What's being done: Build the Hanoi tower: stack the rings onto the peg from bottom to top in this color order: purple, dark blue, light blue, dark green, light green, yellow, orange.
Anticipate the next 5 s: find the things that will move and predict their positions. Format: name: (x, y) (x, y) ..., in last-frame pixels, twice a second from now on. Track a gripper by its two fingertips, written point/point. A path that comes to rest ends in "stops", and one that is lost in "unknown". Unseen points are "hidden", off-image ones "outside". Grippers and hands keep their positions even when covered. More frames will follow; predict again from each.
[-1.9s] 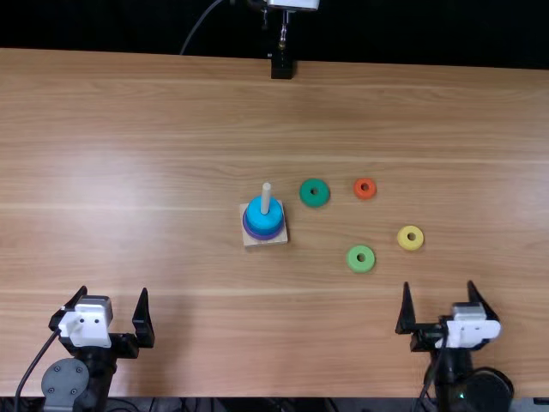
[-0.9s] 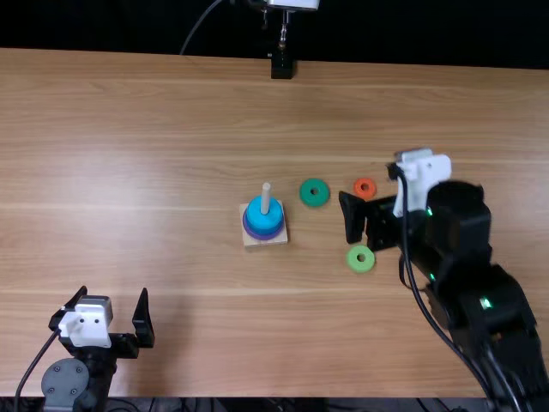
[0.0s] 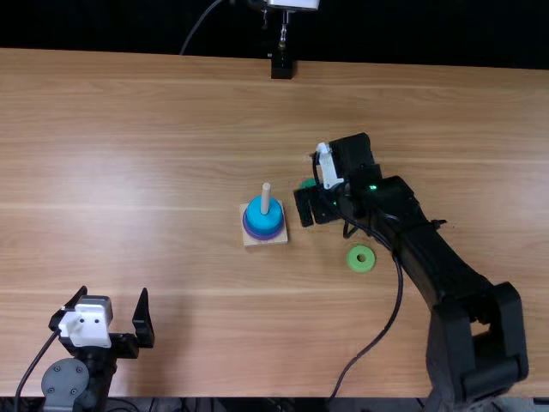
robot's right gripper: (295, 202)/(340, 187) (291, 189)/(335, 175) (293, 191)/(337, 177) (294, 196)/(331, 183) (297, 192)/(325, 183) (305, 178)/(336, 166) (282, 174)/(314, 159) (256, 189)/(287, 170) (253, 191)/(284, 172) stops

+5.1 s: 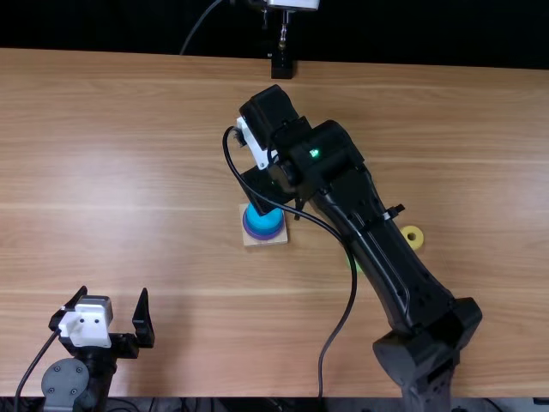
robot's right gripper: (251, 192)/(281, 173) (250, 194)/(280, 175) (244, 205)/(278, 185) (234, 204)/(277, 180) (238, 160)/(293, 133) (321, 170)/(381, 155) (337, 232)/(390, 220) (337, 256)/(387, 251) (329, 251)/(377, 248) (327, 248)/(375, 246) (329, 257)/(376, 254)

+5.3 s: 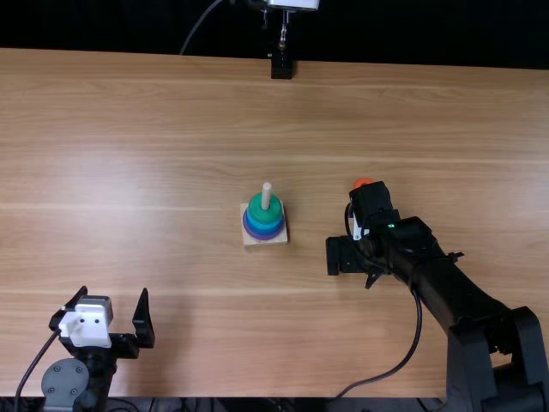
robot's right gripper: (331, 258)/(374, 256) (340, 259)/(367, 257) (311, 224)/(341, 216) (277, 200)/(309, 187) (259, 191)/(289, 177) (252, 183)/(282, 170) (241, 191)/(271, 177) (241, 192)/(270, 177) (241, 192)/(270, 177) (249, 187)/(278, 173) (252, 187)/(281, 172)

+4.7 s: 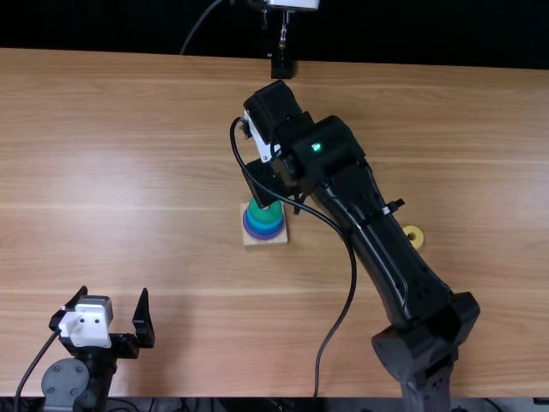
robot's right gripper: (252, 186)/(280, 172) (252, 187)/(281, 172) (252, 187)/(281, 172) (252, 187)/(281, 172) (251, 187)/(280, 173) (240, 195)/(268, 179) (240, 195)/(268, 179) (244, 192)/(272, 177) (246, 191)/(275, 176) (256, 185)/(285, 170) (256, 182)/(285, 167)

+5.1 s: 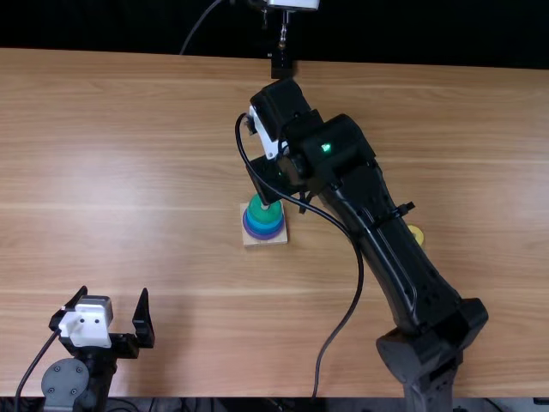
robot's right gripper: (256, 181)/(285, 166) (256, 180)/(286, 166) (256, 181)/(285, 166) (249, 185)/(278, 170) (251, 191)/(280, 176) (251, 192)/(280, 177) (251, 194)/(280, 178) (249, 193)/(277, 178) (244, 185)/(272, 170) (246, 200)/(280, 182) (236, 193)/(280, 170)

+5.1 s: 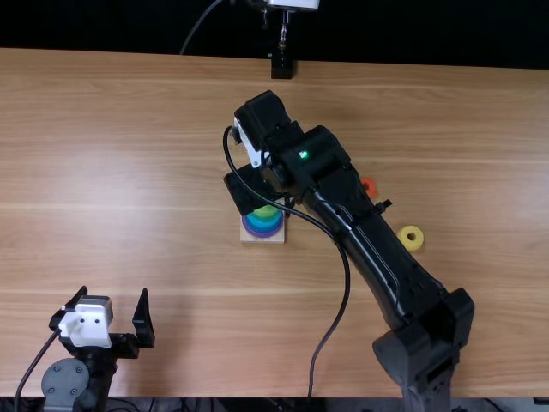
yellow ring: (410, 238) (410, 238) (410, 238) (410, 238) (410, 238) (410, 238) (411, 237) (412, 232) (391, 220) (361, 207) hidden
robot's right gripper: (235, 190)/(280, 166) (302, 105)/(366, 88) (392, 166)/(449, 167) (397, 204)/(450, 209) (385, 219)/(434, 223) (383, 222)/(431, 226) (382, 225)/(426, 229) (392, 226)/(417, 228) (372, 215)/(399, 212) (303, 197)/(331, 185) (252, 184)/(278, 169)

